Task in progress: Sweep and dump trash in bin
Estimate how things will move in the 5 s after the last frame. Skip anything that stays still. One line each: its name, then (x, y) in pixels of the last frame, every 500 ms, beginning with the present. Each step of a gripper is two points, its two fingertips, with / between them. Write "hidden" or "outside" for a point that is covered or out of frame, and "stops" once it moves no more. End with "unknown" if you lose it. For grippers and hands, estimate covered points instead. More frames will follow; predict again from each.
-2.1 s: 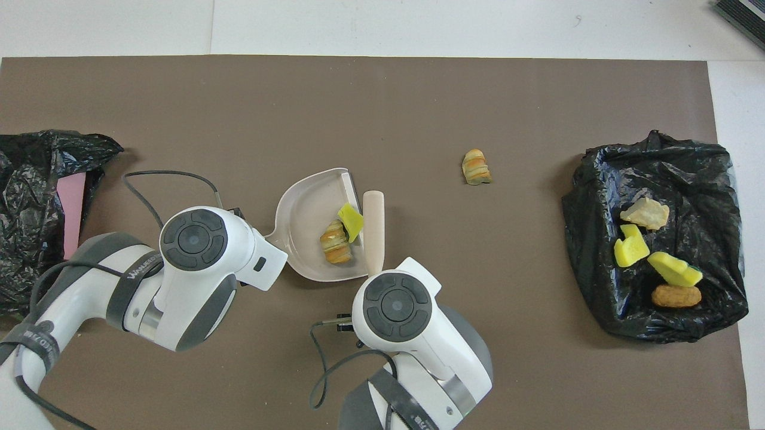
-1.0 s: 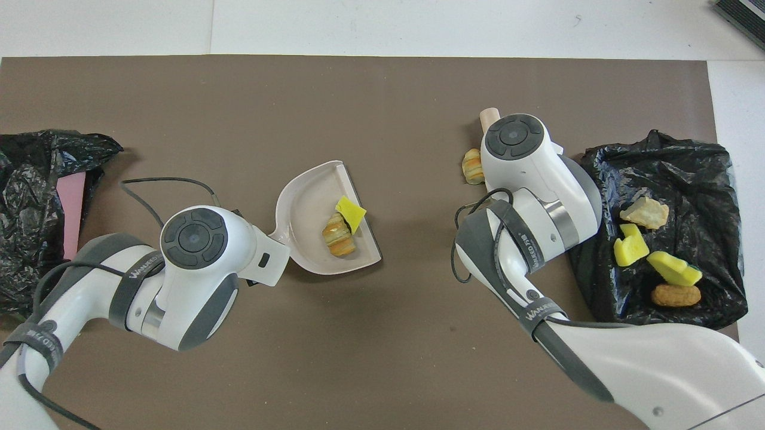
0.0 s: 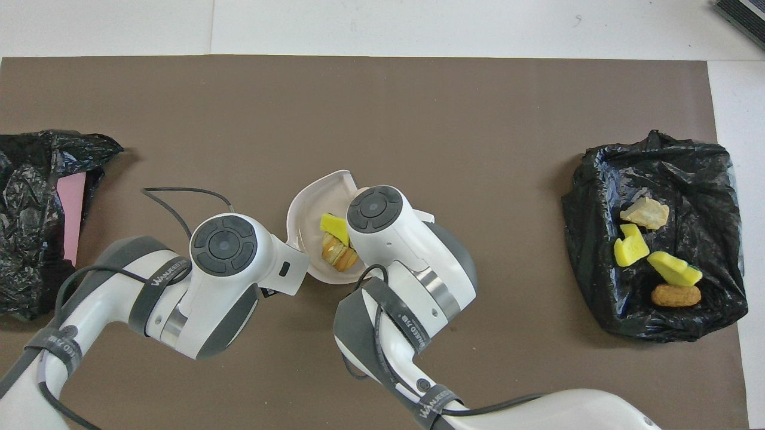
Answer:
beige dustpan: (320, 235) (314, 230) (270, 210) (212, 189) (158, 183) (30, 215) (2, 235) (0, 209) hidden hidden (38, 171)
beige hand brush: (377, 252) (370, 257) (376, 267) (365, 319) (360, 350) (361, 361) stops
yellow sponge piece: (335, 227) (317, 227) (278, 208) (221, 186) (168, 180) (33, 214) hidden hidden (4, 220) (10, 214) (10, 214)
striped bread piece: (337, 252) (321, 254) (280, 237) (222, 219) (167, 214) (30, 249) hidden hidden (2, 252) stops
striped bread piece: hidden hidden (308, 217) (254, 200) (201, 195) (60, 227) (6, 238) (4, 240) (27, 238) stops
robot's left gripper: (268, 266)/(263, 253) (265, 259)/(261, 245) (216, 234)/(213, 220) (143, 213)/(140, 197) (38, 207)/(37, 189) outside outside outside outside outside outside
robot's right gripper: (419, 298)/(408, 304) (409, 306)/(396, 311) (398, 320)/(384, 321) (375, 385)/(360, 386) (373, 426)/(359, 427) (374, 425)/(360, 426) (378, 419)/(349, 420) (396, 362)/(351, 355) (460, 270)/(409, 252) (582, 217)/(521, 206) (655, 213)/(587, 199)

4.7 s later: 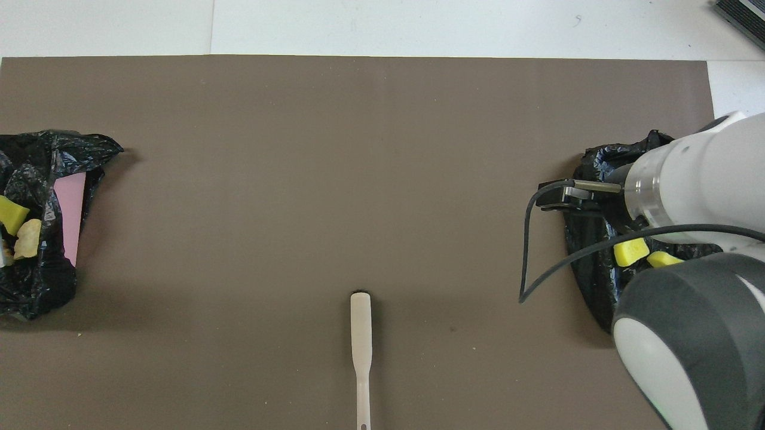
beige dustpan: hidden (38, 171) (129, 159) (228, 164) (291, 174) (333, 182) (355, 187) stops
robot's left gripper: outside outside (83, 222)/(66, 212) (204, 231)/(186, 226) (296, 230)/(279, 229) (353, 233)/(338, 232) (368, 225)/(345, 226) (325, 182)/(279, 191) (232, 162)/(182, 167) (146, 176)/(90, 174) (95, 201)/(31, 199)
robot's right gripper: (626, 216)/(561, 204) (664, 203)/(596, 189) (669, 203)/(601, 188) (678, 201)/(611, 185) stops

